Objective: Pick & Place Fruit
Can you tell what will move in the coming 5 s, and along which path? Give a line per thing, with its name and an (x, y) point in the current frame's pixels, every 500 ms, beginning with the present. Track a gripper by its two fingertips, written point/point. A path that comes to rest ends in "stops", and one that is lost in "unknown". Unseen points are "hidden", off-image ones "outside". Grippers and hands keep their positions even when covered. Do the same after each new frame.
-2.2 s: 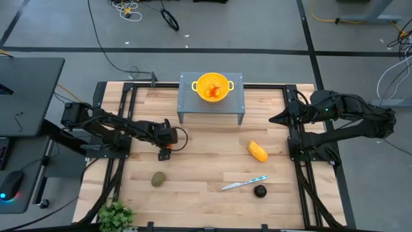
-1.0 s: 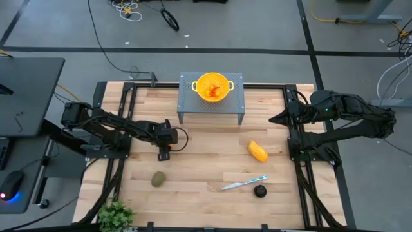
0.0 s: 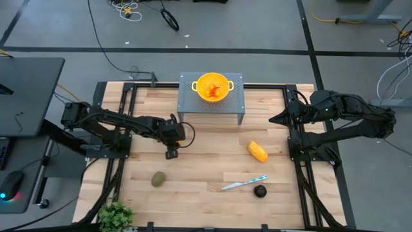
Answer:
small orange fruit: (178, 142) (183, 139) (191, 130) (192, 127) (199, 118) (202, 110) (201, 104) (200, 100) (200, 99) (200, 98) (203, 91)
robot's left gripper: (180, 140)/(180, 145) (184, 137)/(185, 143) (194, 127)/(194, 133) (194, 126)/(195, 131) (200, 118)/(201, 124) (202, 108)/(203, 113) (201, 103)/(203, 108) (200, 98)/(202, 103) (199, 97)/(201, 102) (199, 96)/(201, 101) (203, 89)/(205, 95)
robot's right gripper: (269, 121)/(269, 121) (269, 121)/(269, 121) (269, 121)/(269, 121) (269, 121)/(269, 121) (269, 121)/(269, 121) (269, 121)/(269, 121) (267, 111)/(267, 111) (267, 110)/(267, 110) (267, 103)/(267, 103) (264, 95)/(264, 95) (253, 88)/(253, 88)

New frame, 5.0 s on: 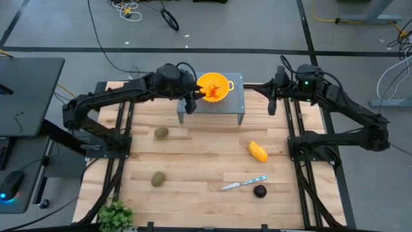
small orange fruit: (203, 91) (204, 82) (205, 78) (210, 77) (207, 74) (207, 76) (207, 78) (208, 84) (209, 93) stops
robot's left gripper: (203, 89)/(205, 95) (205, 80)/(207, 85) (204, 76)/(206, 80) (212, 78)/(214, 82) (208, 72)/(210, 76) (207, 74)/(210, 78) (207, 78)/(209, 82) (206, 76)/(210, 81) (204, 72)/(208, 80) (202, 82)/(205, 89) (201, 92)/(202, 96)

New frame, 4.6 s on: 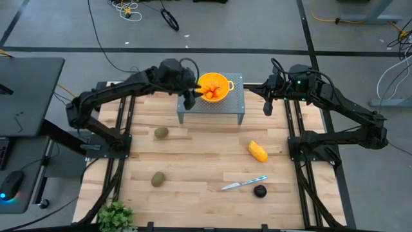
robot's left gripper: (200, 87)/(203, 94) (202, 93)/(203, 96) (203, 98)/(204, 99) (201, 99)/(201, 100) (198, 97)/(198, 98) (192, 103)/(192, 103) (176, 107)/(176, 107) (169, 111)/(169, 111) (169, 121)/(169, 121) (163, 132)/(163, 132) (161, 133)/(161, 134)

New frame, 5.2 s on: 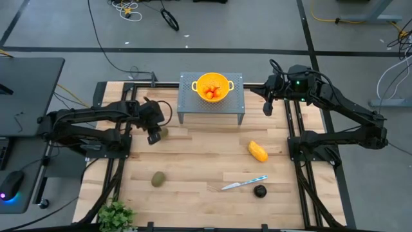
robot's left gripper: (160, 129)/(161, 131) (158, 125)/(161, 134) (156, 122)/(162, 135) (159, 122)/(164, 134) (159, 123)/(164, 136) (160, 123)/(166, 136) (158, 126)/(164, 139) stops

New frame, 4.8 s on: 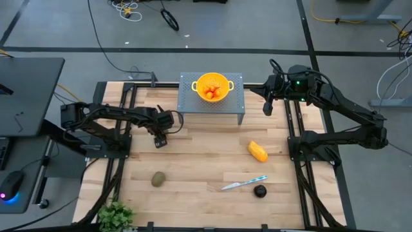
brown kiwi: (162, 132) (162, 132) (162, 132) (167, 130) (171, 128) (180, 121) (188, 114) (194, 106) (194, 103) (194, 95) (193, 88)
robot's left gripper: (160, 130)/(163, 138) (161, 131)/(163, 139) (160, 133)/(162, 140) (166, 129)/(167, 137) (169, 126)/(171, 134) (182, 117)/(183, 125) (185, 114)/(187, 122) (195, 104)/(198, 112) (195, 103)/(198, 111) (194, 93)/(197, 102) (193, 89)/(196, 97)

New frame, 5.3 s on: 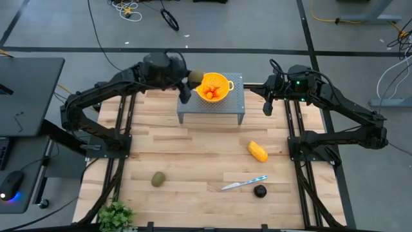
brown kiwi: (196, 77) (195, 72) (203, 73) (209, 73) (211, 75) (213, 80) (212, 81) (211, 83) (212, 84) stops
robot's left gripper: (196, 74)/(200, 83) (196, 70)/(200, 78) (207, 73)/(211, 81) (209, 72)/(213, 79) (212, 74)/(216, 82) (214, 79)/(217, 86) (211, 81)/(215, 88) (211, 81)/(214, 89) (210, 80)/(215, 91) (210, 79)/(215, 89) (206, 73)/(212, 84)

